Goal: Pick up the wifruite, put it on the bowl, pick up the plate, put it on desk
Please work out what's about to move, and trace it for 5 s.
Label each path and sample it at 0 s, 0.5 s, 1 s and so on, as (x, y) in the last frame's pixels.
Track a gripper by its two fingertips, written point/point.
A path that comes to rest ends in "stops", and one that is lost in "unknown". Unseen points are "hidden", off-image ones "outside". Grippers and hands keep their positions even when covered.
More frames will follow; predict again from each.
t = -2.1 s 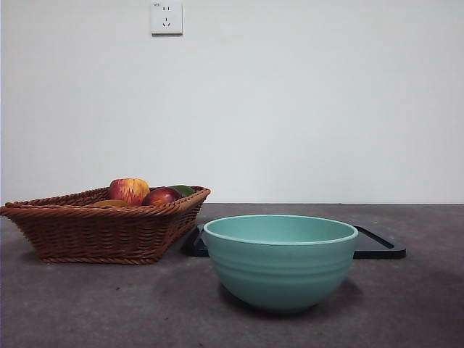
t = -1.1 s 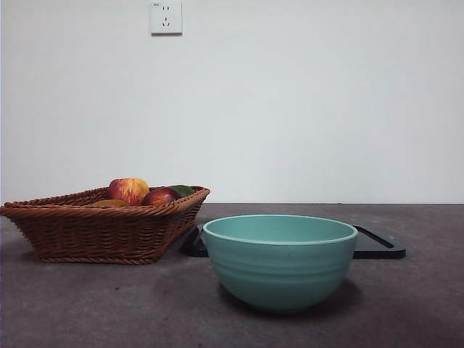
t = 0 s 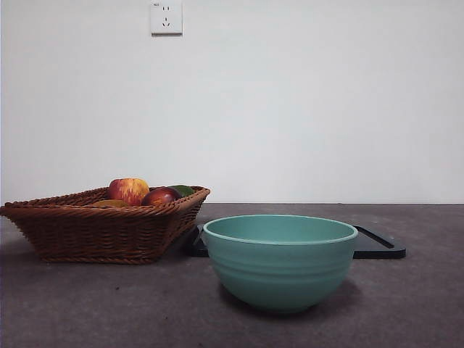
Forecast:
brown kiwifruit: (109, 218) (109, 218) (109, 218) (109, 218) (109, 218) (115, 191) (124, 146) (256, 142) (270, 245) (279, 259) (280, 260)
left gripper: outside outside outside (26, 78)/(88, 30) (73, 172)/(136, 160) (89, 176)/(146, 173) (103, 141)/(152, 144) (231, 139)/(293, 139) (250, 239)/(302, 245) (260, 243)/(315, 248) (242, 96)/(292, 73)

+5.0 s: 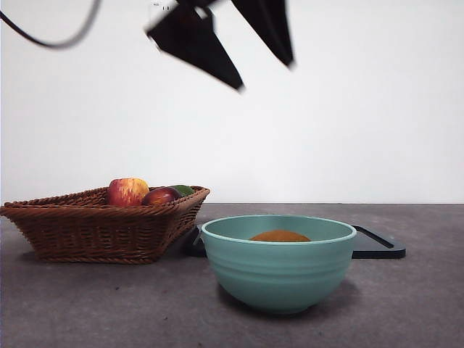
brown kiwifruit: (280, 260) (280, 260) (280, 260) (280, 260) (280, 260) (280, 260) (277, 256) (274, 252) hidden hidden (276, 218)
teal bowl: (280, 261) (280, 261) (280, 261) (280, 261) (280, 261) (280, 261) (280, 259) (271, 206) (270, 160) (275, 195) (275, 219)
left gripper: (241, 89)/(291, 65) (115, 10)/(158, 0) (47, 50)/(73, 0) (31, 58)/(56, 0) (35, 57)/(59, 0) stops
right gripper: outside outside outside outside (398, 94)/(447, 112) (337, 207)/(377, 219) (328, 238)/(352, 245) (319, 187)/(326, 190) (310, 145)/(316, 147) (310, 182)/(316, 184) (305, 197)/(319, 200)

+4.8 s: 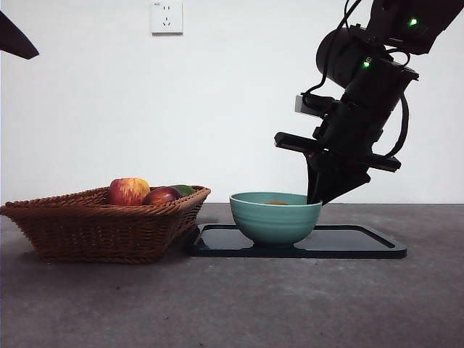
left gripper: (35, 57)/(59, 0) (35, 57)/(59, 0) (35, 57)/(59, 0) (36, 56)/(61, 0) (36, 56)/(61, 0) (40, 55)/(64, 0) (137, 47)/(165, 3) (229, 103)/(265, 80) (253, 170)/(289, 166) (257, 202)/(290, 203) (257, 207)/(286, 208)
right gripper: (309, 207)/(315, 208) (301, 183)/(324, 187) (332, 44)/(358, 58) (391, 17)/(416, 41) (401, 24)/(423, 51) (407, 28)/(428, 57) (407, 26)/(428, 55) (426, 0)/(447, 0) outside outside outside

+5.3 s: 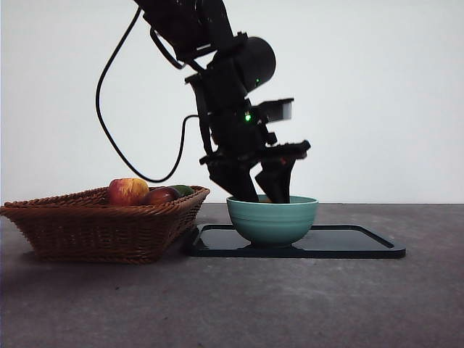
brown kiwifruit: (269, 212) (226, 3) (113, 26) (92, 173) (108, 218) (112, 217) stops
left gripper: (257, 210)/(283, 211) (208, 0)/(248, 0) (89, 17)/(133, 14) (72, 166)/(115, 166) (90, 198)/(130, 196) (89, 122)/(133, 103) (59, 42)/(86, 4) (49, 43)/(74, 0) stops
right gripper: outside outside outside outside outside outside outside outside outside (328, 100)/(359, 112) (303, 184)/(332, 189)

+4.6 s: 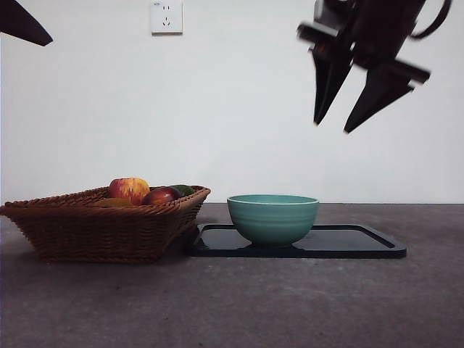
teal bowl: (273, 220) (273, 220) (273, 220) (276, 159) (303, 95) (302, 157) (283, 246) (283, 260) stops
left gripper: (49, 43)/(74, 0) (49, 43)/(74, 0) (49, 43)/(74, 0) (49, 43)/(74, 0) (49, 43)/(74, 0) (48, 44)/(73, 0) (48, 44)/(73, 0) (48, 44)/(73, 0) (48, 44)/(73, 0) (43, 46)/(69, 0) (49, 33)/(73, 0)
right gripper: (316, 124)/(346, 132) (300, 200)/(328, 205) (306, 209)/(313, 210) (311, 149)/(317, 151) (345, 79)/(353, 82) (343, 137)/(351, 140) (325, 222)/(333, 225) (313, 232)/(345, 230) (334, 120)/(371, 134) (380, 23)/(411, 60) (386, 3)/(415, 38)

